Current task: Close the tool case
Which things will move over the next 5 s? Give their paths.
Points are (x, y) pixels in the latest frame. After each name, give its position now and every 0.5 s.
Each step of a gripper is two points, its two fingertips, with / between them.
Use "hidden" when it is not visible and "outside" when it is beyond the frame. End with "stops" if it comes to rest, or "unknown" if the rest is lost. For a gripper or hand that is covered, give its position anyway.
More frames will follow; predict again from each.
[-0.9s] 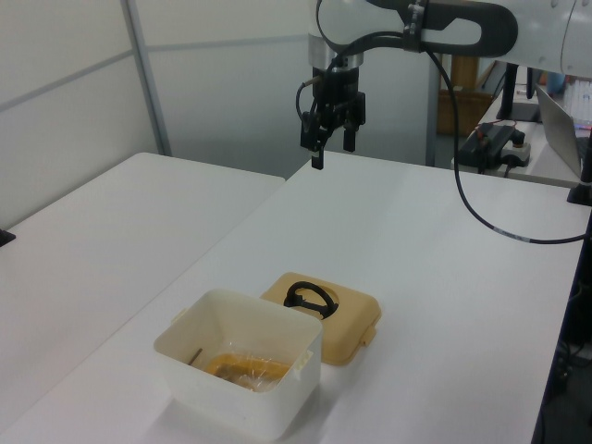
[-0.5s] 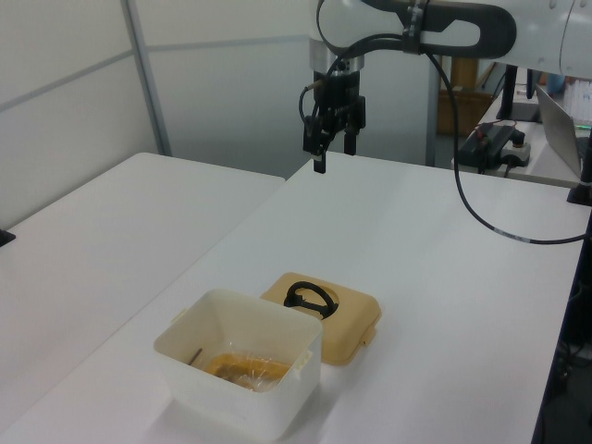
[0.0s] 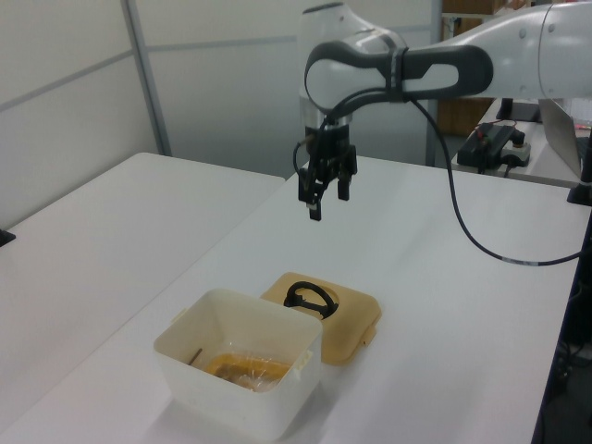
tan case lid with black handle: (316, 318) (316, 318) (316, 318) (316, 318) (315, 316) (319, 299) (327, 259) (315, 255) (296, 278) (274, 304) (255, 322)
gripper: (343, 201)/(317, 219) (334, 243)/(309, 265) (331, 267)/(307, 291) (323, 284)/(301, 305) (316, 292)/(305, 302) (315, 277)/(312, 280) (326, 231)/(323, 234) (316, 220)/(313, 223) (293, 245)/(289, 249) (279, 261)/(275, 264) (254, 288)/(250, 291)

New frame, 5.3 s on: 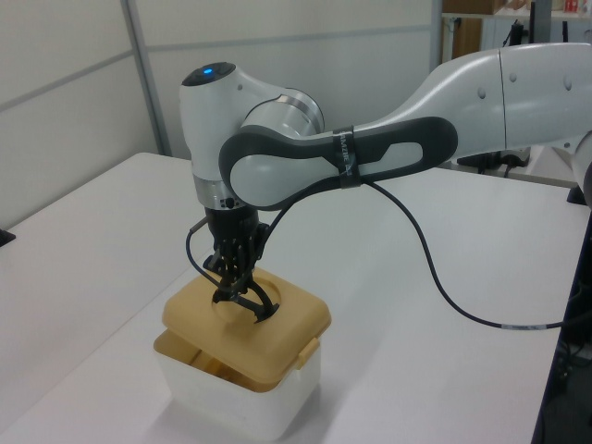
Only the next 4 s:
tan case lid with black handle: (246, 325) (241, 327) (240, 340) (240, 344) (241, 341) (244, 336) stops
gripper: (247, 287)/(243, 291) (242, 287)/(238, 291) (239, 306)/(235, 310) (238, 310)/(234, 314) (237, 306)/(233, 310) (247, 297)/(233, 310) (260, 286)/(227, 316) (287, 236)/(253, 268) (331, 177)/(301, 204)

